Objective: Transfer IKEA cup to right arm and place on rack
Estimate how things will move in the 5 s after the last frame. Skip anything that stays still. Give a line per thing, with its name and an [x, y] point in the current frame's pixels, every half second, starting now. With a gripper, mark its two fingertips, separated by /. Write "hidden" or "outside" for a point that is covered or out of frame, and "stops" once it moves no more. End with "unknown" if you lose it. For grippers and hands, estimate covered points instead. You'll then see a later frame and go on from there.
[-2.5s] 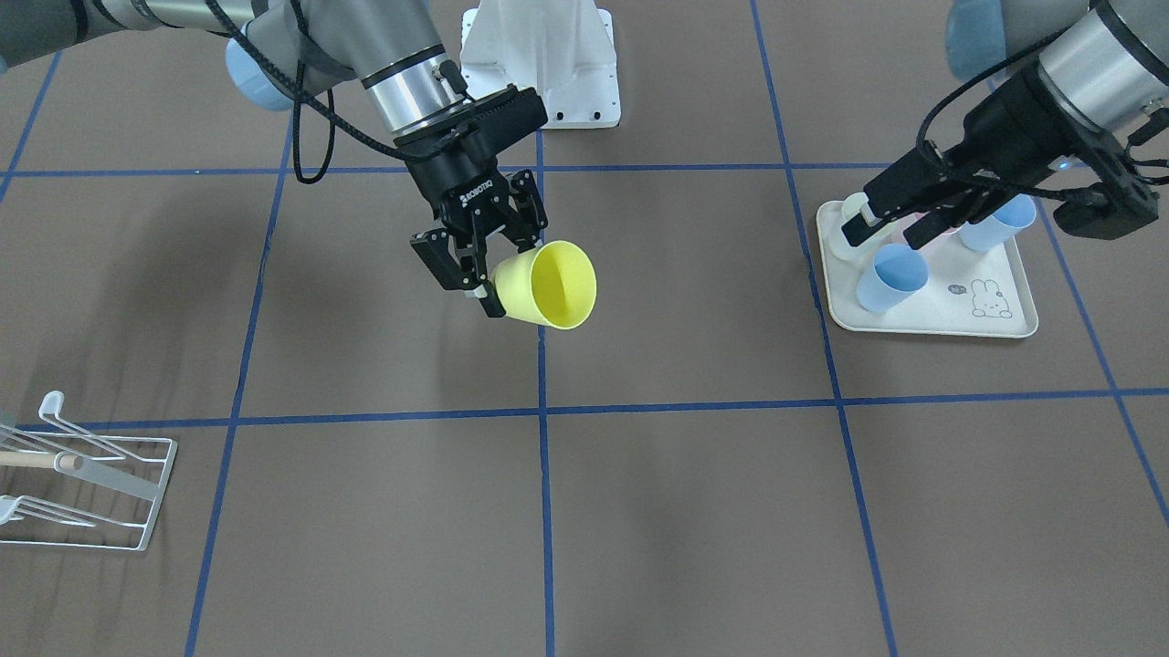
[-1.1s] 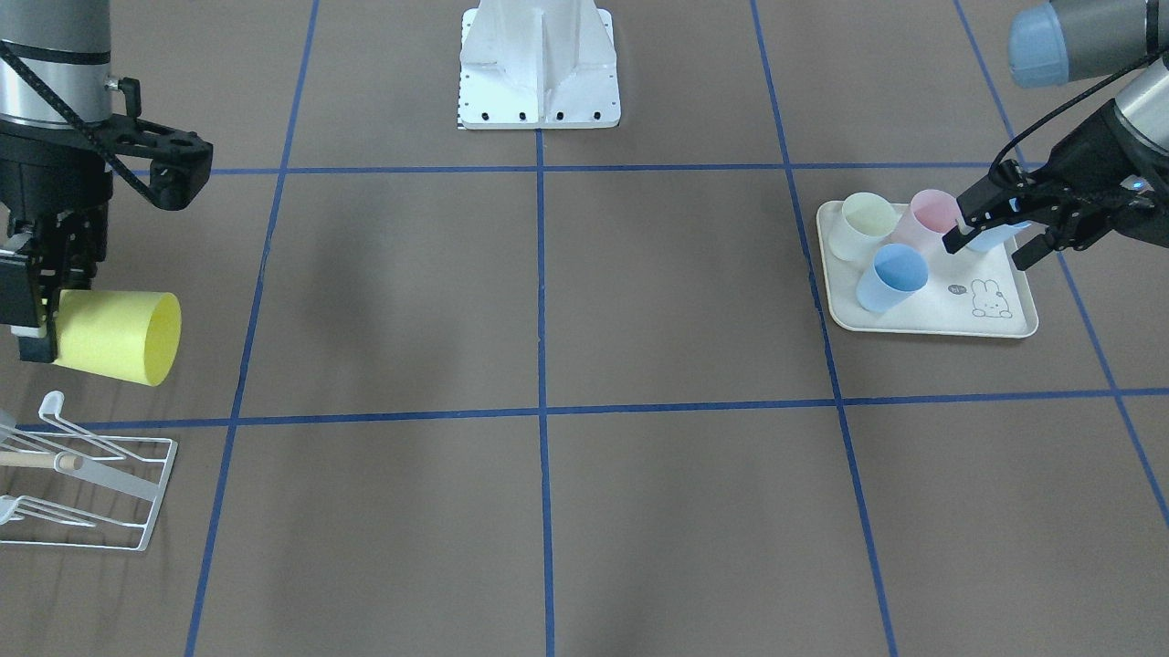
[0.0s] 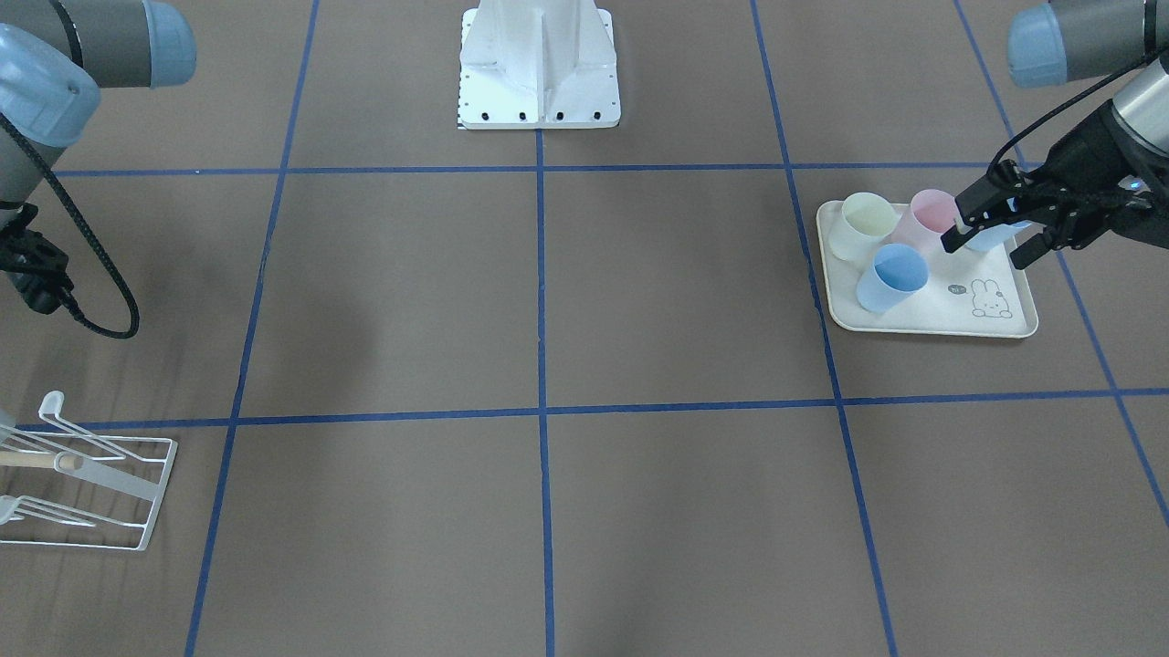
robot's left gripper: [1012, 263]/[947, 247] [1011, 263]/[947, 247] [1012, 262]/[948, 247] [1012, 262]/[948, 247] [1011, 263]/[947, 247] [1011, 262]/[947, 247] [1011, 263]/[947, 247] [1010, 263]/[946, 247] [1017, 264]/[953, 248] [1048, 274]/[977, 260] [1007, 274]/[938, 262]
robot's right gripper: outside outside outside outside outside outside outside outside outside [47, 340]/[18, 397] [164, 309]/[93, 355]

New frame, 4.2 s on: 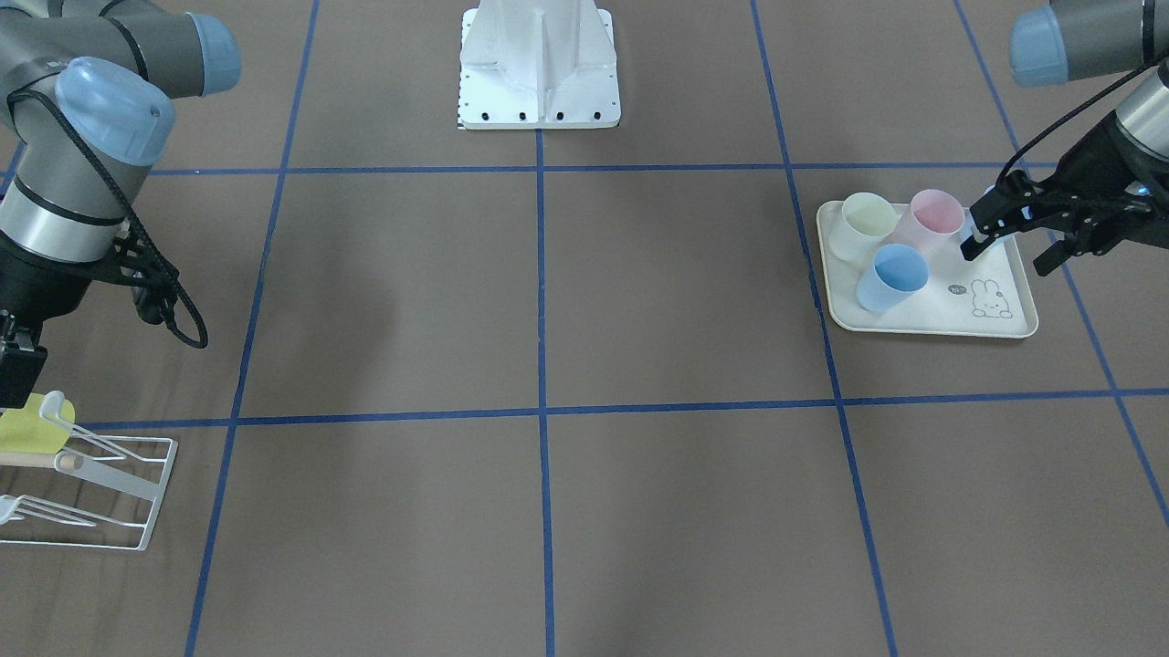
light blue cup: [891, 279] [891, 279] [891, 279] [891, 279] [891, 279] [886, 278] [883, 276] [873, 271] [833, 259] [792, 247] [748, 231]
robot's left gripper: [1034, 270]/[966, 255] [1033, 272]/[963, 259] [992, 274]/[924, 263] [963, 270]/[898, 262] [958, 276]/[902, 270] [932, 277]/[915, 275] [916, 272]/[915, 271] [930, 272]/[930, 272] [939, 287]/[938, 287] [864, 258]/[863, 258] [791, 210]/[790, 211]
robot's right gripper: outside [95, 325]/[44, 376] [210, 302]/[129, 343] [266, 294]/[176, 329] [279, 291]/[191, 327] [283, 290]/[195, 326] [283, 290]/[195, 326] [285, 289]/[198, 325] [307, 290]/[223, 330] [381, 292]/[305, 342] [473, 261]/[410, 318]

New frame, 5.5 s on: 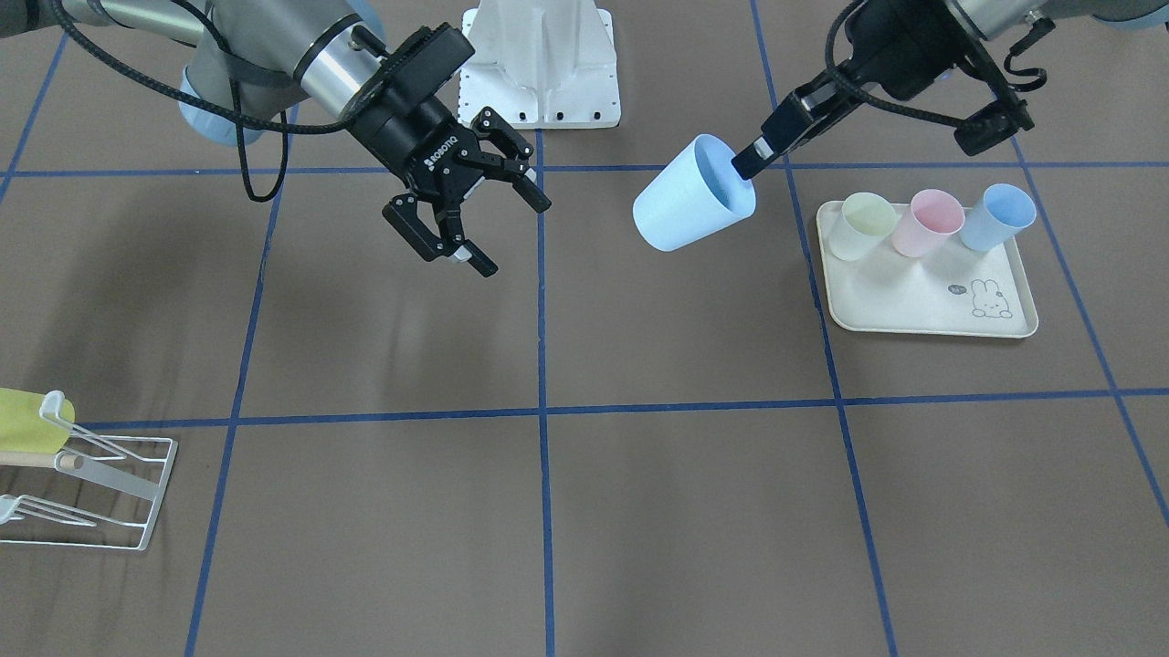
light blue cup: [694, 193] [664, 169] [637, 149] [612, 134] [597, 125] [588, 121] [582, 118] [581, 117] [579, 117] [575, 117] [566, 137]
robot's left gripper: [742, 172]/[741, 172] [713, 146]/[713, 146] [680, 126]/[679, 126] [656, 114]/[655, 114] [645, 109]/[644, 109] [635, 105]/[634, 105] [632, 105]/[632, 105] [632, 105]/[631, 105] [629, 104]/[629, 104] [628, 101]/[625, 101] [647, 95]/[608, 94]
robot's right gripper: [542, 213]/[493, 272] [572, 170]/[533, 226] [588, 151]/[551, 203] [588, 149]/[553, 199] [588, 143]/[552, 192] [589, 139]/[554, 188] [590, 139]/[556, 186] [592, 146]/[559, 185] [590, 148]/[561, 182] [587, 154]/[559, 185] [584, 158]/[556, 189]

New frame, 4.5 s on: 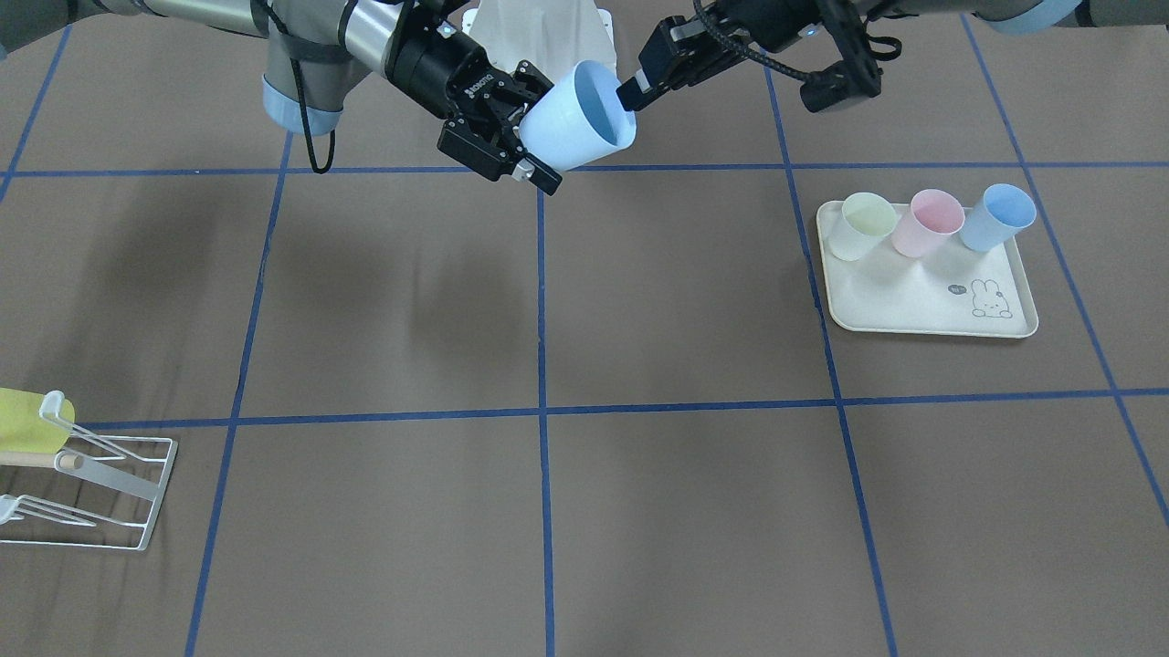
light blue cup: [575, 117] [566, 137] [557, 157] [494, 198] [373, 261] [260, 315] [176, 336] [91, 357] [60, 365] [53, 369] [53, 387]
robot's left gripper: [628, 101]/[625, 101] [647, 95]/[609, 94] [677, 101]/[622, 94] [756, 161]/[703, 150] [825, 196]/[774, 185] [833, 199]/[783, 188] stops
robot's right gripper: [588, 153]/[559, 185] [584, 158]/[556, 189] [574, 179]/[545, 209] [524, 212]/[489, 241] [397, 267]/[356, 303] [233, 313]/[190, 353] [51, 345]/[27, 386] outside outside outside outside

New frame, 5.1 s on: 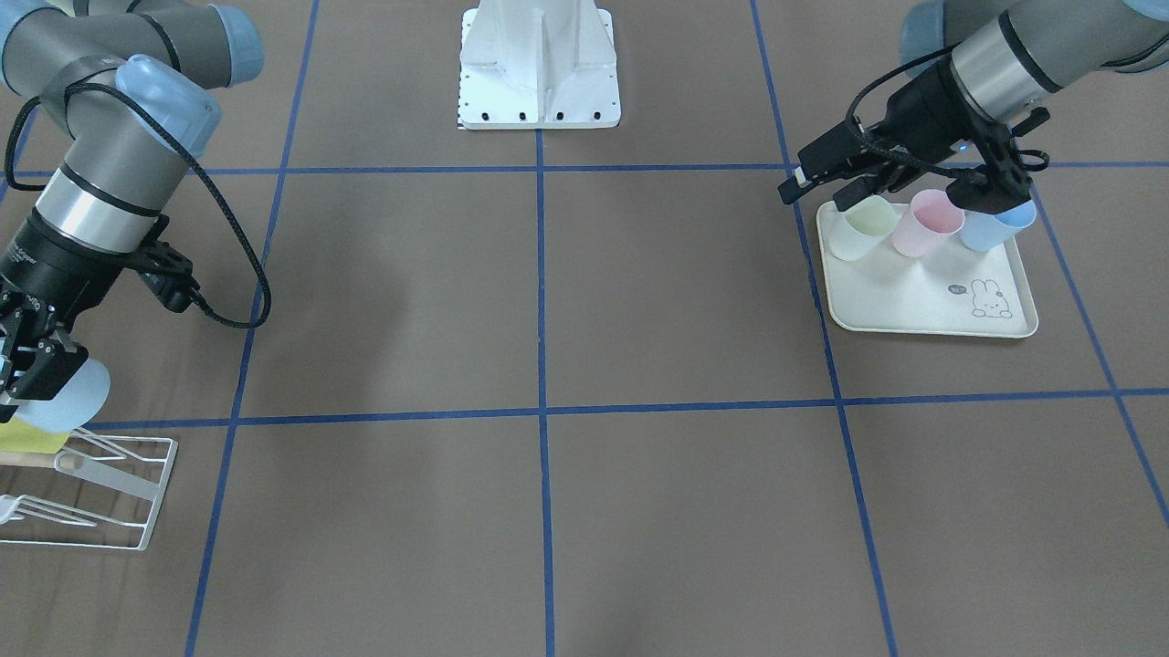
light blue cup: [53, 389] [49, 397] [44, 405] [51, 410] [71, 414] [90, 418] stops
robot's left gripper: [834, 205]/[784, 196] [835, 205]/[784, 197] [835, 205]/[784, 197] [835, 205]/[784, 197] [835, 206]/[785, 198] [835, 208]/[785, 200] [838, 216]/[787, 208] [882, 241]/[825, 224] [955, 250]/[894, 232] [1039, 228]/[975, 211] [1068, 209]/[1007, 195]
robot's right gripper: outside outside outside outside outside outside outside/[15, 440] [98, 357]/[64, 409] [193, 332]/[125, 377] [261, 320]/[180, 359] [300, 315]/[216, 350]

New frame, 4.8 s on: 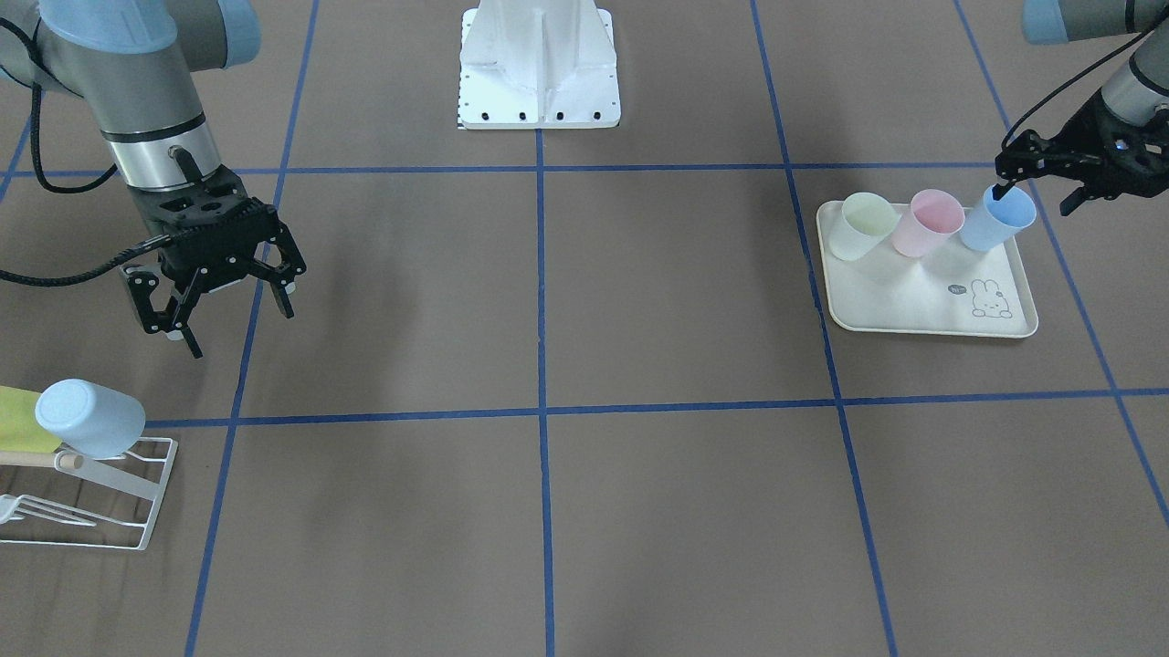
light blue cup: [997, 219] [997, 219] [997, 219] [1001, 219] [1023, 232] [1047, 246] [993, 256] [933, 251] [869, 205] [806, 153] [751, 122]
robot's left gripper: [1060, 211]/[998, 196] [1073, 215]/[1012, 201] [1069, 220]/[1013, 208] [1036, 218]/[1031, 217] [1036, 218]/[1035, 218] [1086, 236]/[1085, 236] [1046, 261]/[1045, 261] [970, 237]/[969, 237] [910, 186]/[910, 186] [853, 133]/[853, 133] [803, 110]/[802, 110]
robot's right gripper: [285, 317]/[203, 353] [310, 313]/[226, 346] [314, 311]/[230, 345] [315, 311]/[231, 345] [316, 310]/[233, 344] [344, 305]/[263, 342] [380, 299]/[303, 341] [441, 297]/[367, 345] [523, 239]/[465, 294] [585, 178]/[541, 234] [617, 146]/[573, 200]

